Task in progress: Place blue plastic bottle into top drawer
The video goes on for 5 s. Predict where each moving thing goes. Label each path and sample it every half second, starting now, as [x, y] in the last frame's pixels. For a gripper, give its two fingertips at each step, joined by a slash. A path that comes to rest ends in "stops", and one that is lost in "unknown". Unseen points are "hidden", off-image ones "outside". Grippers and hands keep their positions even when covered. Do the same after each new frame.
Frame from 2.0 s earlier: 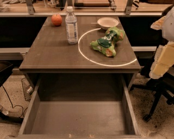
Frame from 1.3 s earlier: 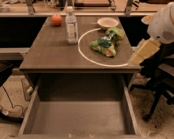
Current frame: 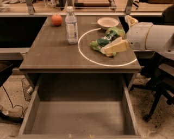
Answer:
robot gripper: [102, 51]/[126, 17] [99, 47]/[121, 14] [93, 40]/[115, 11] [86, 35]/[109, 9] [81, 33]/[106, 11] [77, 32]/[102, 14] [73, 32]/[97, 16] [69, 31]/[93, 18] [64, 30]/[88, 16] [62, 29]/[83, 16] [62, 27]/[77, 17]

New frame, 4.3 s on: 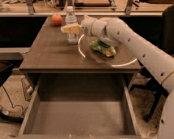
clear plastic bottle with blue label: [72, 27] [72, 27] [72, 27] [71, 26] [70, 27] [69, 25] [71, 23] [74, 23] [78, 27] [86, 41] [94, 56]
robot gripper: [62, 29]/[85, 15] [62, 28]/[79, 17] [63, 26]/[74, 18] [63, 25]/[69, 19] [61, 25]/[68, 19] [60, 24]/[68, 17] [62, 22]/[69, 14] [64, 23]/[72, 14] [68, 28]/[76, 17] [75, 44]/[83, 30] [84, 60]/[91, 45]

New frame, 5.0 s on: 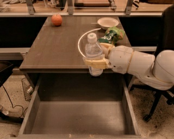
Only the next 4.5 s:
clear plastic bottle with blue label: [94, 56] [98, 71] [98, 82] [93, 85] [87, 89] [80, 92] [73, 94] [68, 95] [66, 97] [66, 98]
robot gripper: [84, 60]/[91, 45] [88, 75]/[94, 60] [89, 85]/[95, 71] [84, 89]/[90, 75] [79, 92]/[83, 79] [72, 96]/[77, 82] [66, 98]/[70, 84] [60, 100]/[64, 86] [59, 102]/[63, 88] [58, 103]/[62, 89]

